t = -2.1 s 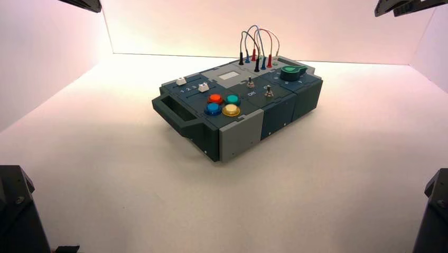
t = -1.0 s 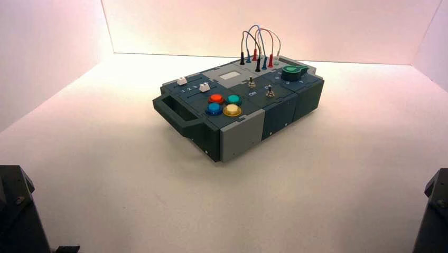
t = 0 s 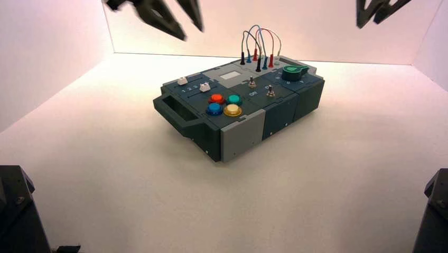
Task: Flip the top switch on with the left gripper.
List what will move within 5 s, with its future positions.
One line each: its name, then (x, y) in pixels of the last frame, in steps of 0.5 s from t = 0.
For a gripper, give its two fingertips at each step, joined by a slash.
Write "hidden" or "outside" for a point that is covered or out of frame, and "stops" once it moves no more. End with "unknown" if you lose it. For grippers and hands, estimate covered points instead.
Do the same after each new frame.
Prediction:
robot's left gripper: (170, 43)/(218, 19) (214, 38)/(242, 29) (230, 33)/(256, 30) (229, 39)/(249, 43) (225, 48)/(255, 43) (227, 50)/(257, 43) (229, 53)/(257, 47) (227, 57)/(255, 52) (240, 54)/(241, 54) (232, 61)/(247, 58) (228, 61)/(259, 53)
robot's right gripper: (357, 21)/(394, 13) (331, 28)/(364, 20) (326, 37)/(356, 31) (316, 45)/(344, 40) (309, 46)/(334, 39) (301, 57)/(324, 50) (304, 66)/(314, 63) (307, 70)/(320, 69) (313, 74)/(328, 74) (319, 77)/(335, 78) (323, 78)/(339, 80)

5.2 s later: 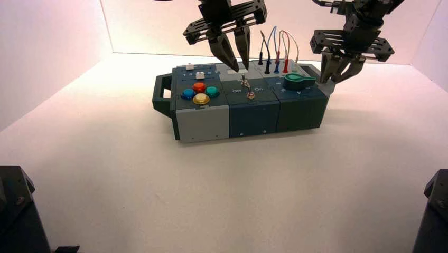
robot's left gripper: (228, 66)/(258, 59) (228, 71)/(257, 64) (235, 74)/(254, 70) (243, 76)/(249, 74) (248, 75)/(254, 75) (252, 73)/(257, 73) (266, 68)/(267, 68) (275, 66)/(276, 66) (266, 63)/(267, 64) (260, 51)/(261, 51) (248, 50)/(249, 50)
robot's right gripper: (323, 77)/(339, 78) (323, 76)/(339, 78) (324, 80)/(341, 82) (324, 81)/(341, 82) (326, 82)/(343, 83) stops

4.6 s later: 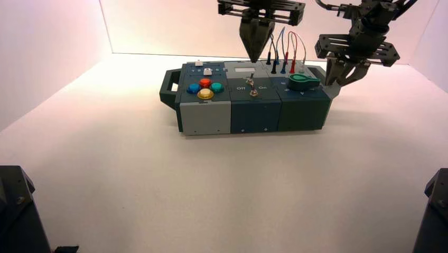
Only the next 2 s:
robot's left gripper: (256, 53)/(256, 53) (247, 49)/(248, 49) (246, 43)/(247, 43) (241, 33)/(242, 34) (240, 34)/(241, 35)
robot's right gripper: (326, 85)/(343, 87) (321, 85)/(348, 88) (322, 84)/(354, 87) (329, 68)/(361, 71) (334, 53)/(368, 55)

